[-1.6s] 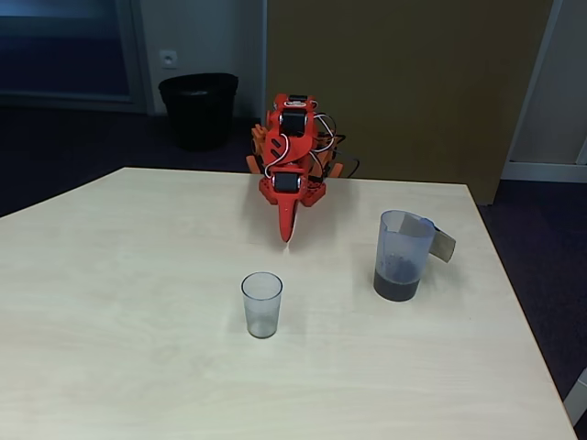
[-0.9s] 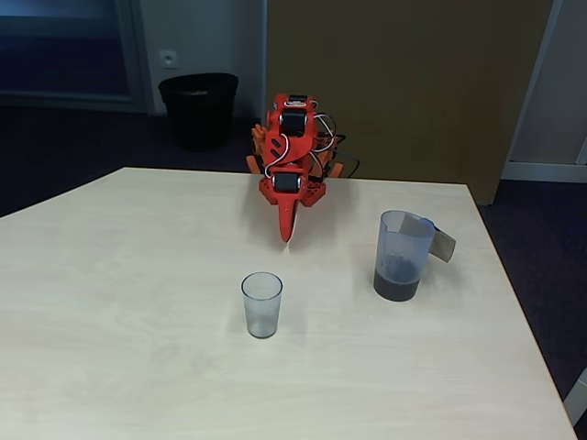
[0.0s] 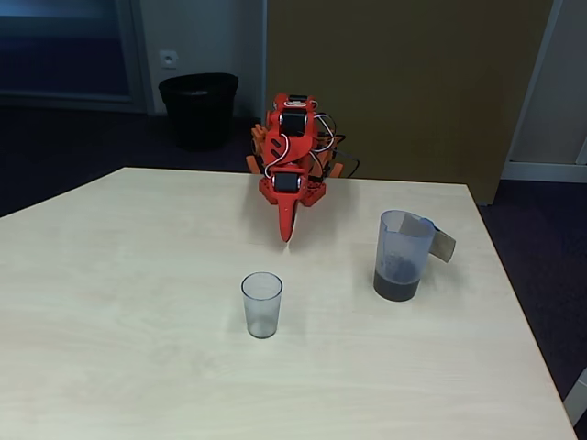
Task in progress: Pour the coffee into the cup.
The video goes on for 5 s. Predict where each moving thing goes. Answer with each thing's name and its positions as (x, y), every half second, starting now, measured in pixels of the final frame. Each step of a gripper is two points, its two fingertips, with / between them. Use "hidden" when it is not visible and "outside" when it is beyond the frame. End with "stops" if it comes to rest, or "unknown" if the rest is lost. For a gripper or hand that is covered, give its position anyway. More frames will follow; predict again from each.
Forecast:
gripper: (286, 243)/(286, 243) (300, 245)/(300, 245) (329, 243)/(329, 243) (377, 237)/(377, 237) (378, 220)/(378, 220) (420, 197)/(412, 203) (427, 204)/(410, 218) (429, 215)/(416, 226) (429, 224)/(419, 232) (444, 226)/(435, 234) (451, 230)/(440, 239)

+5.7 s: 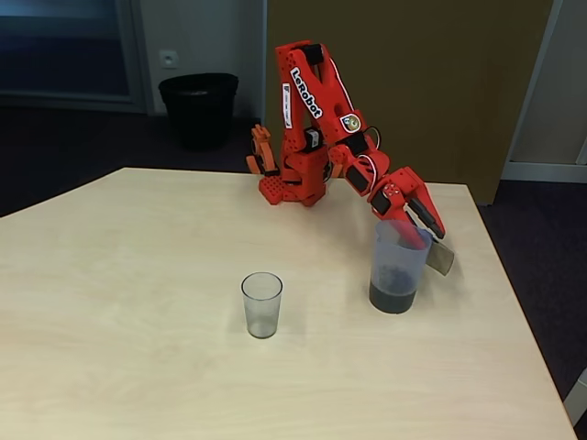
translucent blue pitcher: (404, 265) (400, 269) (400, 274) (394, 275) (383, 272) (371, 263) (355, 264) (337, 256) (326, 259) (332, 268) (340, 271)
gripper: (444, 242)/(434, 250) (441, 253)/(431, 260) (442, 259)/(432, 265) (441, 258)/(441, 258) (423, 258)/(422, 258) (413, 249)/(412, 249) (402, 251)/(401, 251) (391, 239)/(390, 239) (369, 241)/(368, 242) (380, 243)/(379, 243) (388, 243)/(387, 243)

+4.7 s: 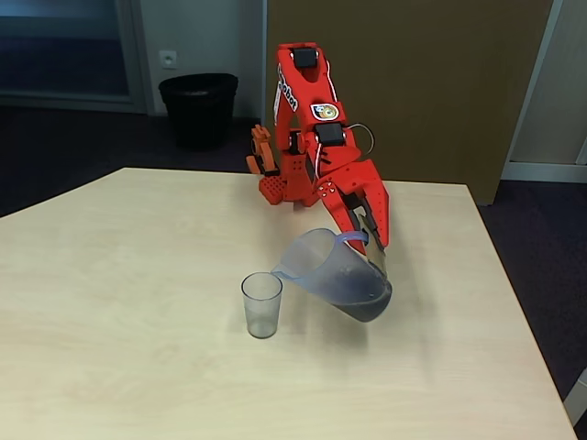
translucent blue pitcher: (336, 272) (343, 269) (337, 270) (334, 265) (338, 261) (341, 258) (338, 255) (343, 253) stops
gripper: (384, 248)/(383, 248) (388, 237)/(387, 237) (377, 240)/(377, 240) (371, 231)/(370, 232) (369, 222)/(369, 223) (365, 220)/(364, 220) (358, 215)/(358, 215) (358, 210)/(358, 211) (352, 208)/(352, 209) stops

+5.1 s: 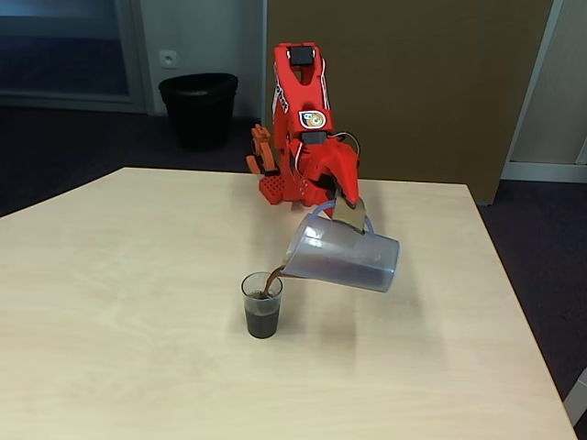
translucent blue pitcher: (342, 248) (334, 258) (335, 266) (365, 265) (380, 272) (392, 281) (405, 291) stops
gripper: (353, 205)/(352, 206) (360, 218)/(359, 219) (378, 235)/(377, 236) (417, 249)/(417, 249) (425, 270)/(424, 270) (443, 276)/(442, 276) (446, 273)/(437, 278) (429, 273)/(417, 279) (409, 264)/(398, 269) (389, 246)/(389, 246) (362, 250)/(362, 250)

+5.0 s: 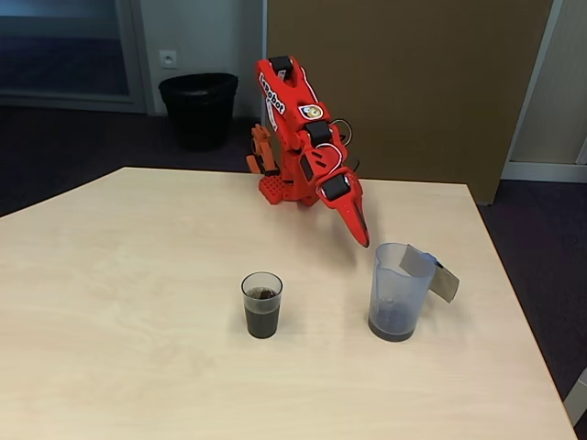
gripper: (366, 249)/(366, 249) (297, 257)/(297, 257) (289, 247)/(289, 247) (284, 243)/(284, 243) (279, 242)/(279, 242) stops

